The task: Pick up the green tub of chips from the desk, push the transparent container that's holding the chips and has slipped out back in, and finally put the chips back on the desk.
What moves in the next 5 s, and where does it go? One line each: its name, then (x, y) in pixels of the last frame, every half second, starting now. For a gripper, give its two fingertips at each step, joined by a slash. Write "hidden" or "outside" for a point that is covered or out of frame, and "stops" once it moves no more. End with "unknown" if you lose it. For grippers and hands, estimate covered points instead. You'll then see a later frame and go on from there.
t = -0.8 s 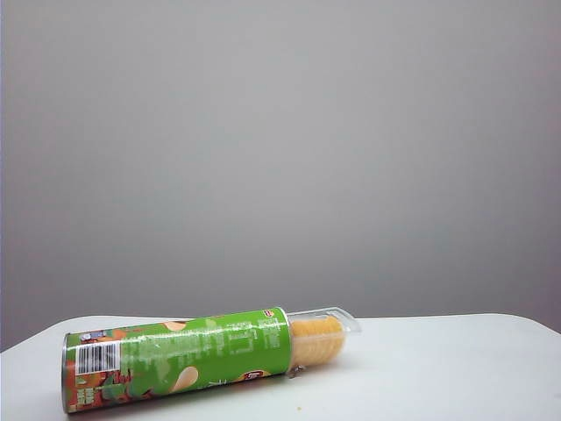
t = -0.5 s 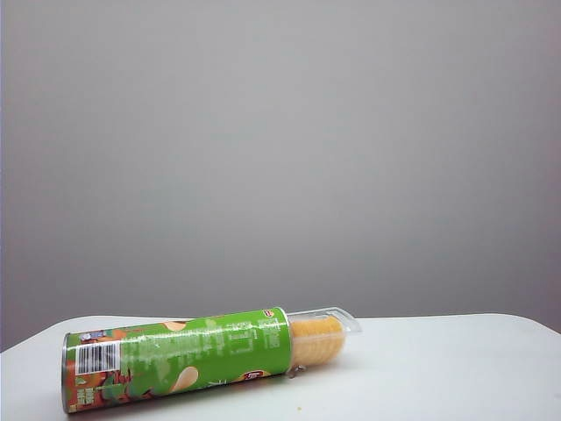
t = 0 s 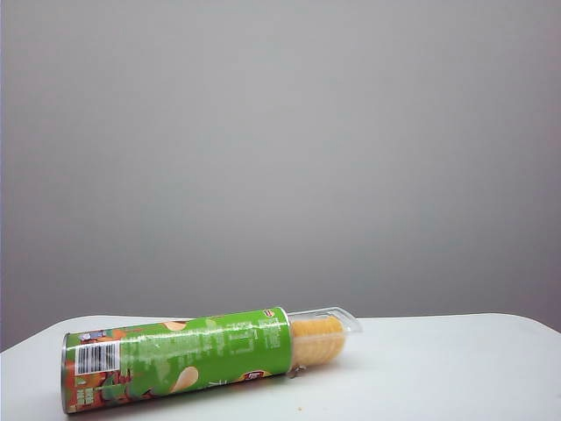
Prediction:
green tub of chips: (177, 359) (177, 359) (177, 359) (177, 359) (178, 358) (186, 332) (219, 251) (242, 240) (258, 225) (278, 212) (289, 207)
transparent chip container: (256, 347) (256, 347) (256, 347) (256, 347) (255, 346) (258, 321) (293, 238) (322, 225) (338, 209) (308, 206) (297, 205)
robot's left gripper: outside (60, 71)/(70, 73) (106, 172)/(123, 188) (120, 288)/(135, 308) (116, 371)/(127, 402) (129, 372)/(134, 394) (172, 274)/(176, 293) (203, 269)/(205, 289) (212, 248)/(216, 265) (216, 245)/(222, 261) (244, 223)/(255, 234)
robot's right gripper: outside outside (538, 87)/(539, 88) (492, 148)/(493, 149) (489, 176)/(489, 177) (485, 184)/(485, 186) (470, 155)/(477, 181) (421, 135)/(425, 174) (428, 172)/(430, 186) (413, 175)/(414, 178) (372, 179)/(373, 182)

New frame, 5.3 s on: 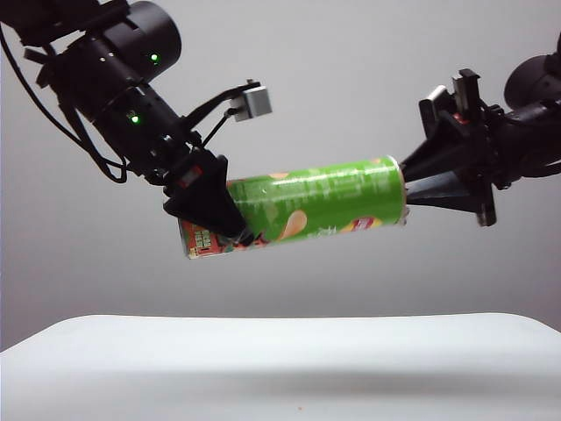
green tub of chips: (293, 206) (254, 316) (272, 317) (242, 338) (236, 341) stops
robot's left gripper: (235, 225)/(247, 242) (204, 323)/(207, 352) (225, 333)/(231, 357) (190, 353)/(198, 379) (189, 291)/(207, 310) (116, 107)/(147, 115) outside/(3, 75) outside outside outside outside
robot's right gripper: (381, 180)/(385, 196) (420, 178)/(425, 197) (421, 180)/(426, 200) (421, 181)/(427, 201) (423, 188)/(429, 207) (445, 189)/(446, 190) (484, 57)/(485, 58) outside outside outside outside

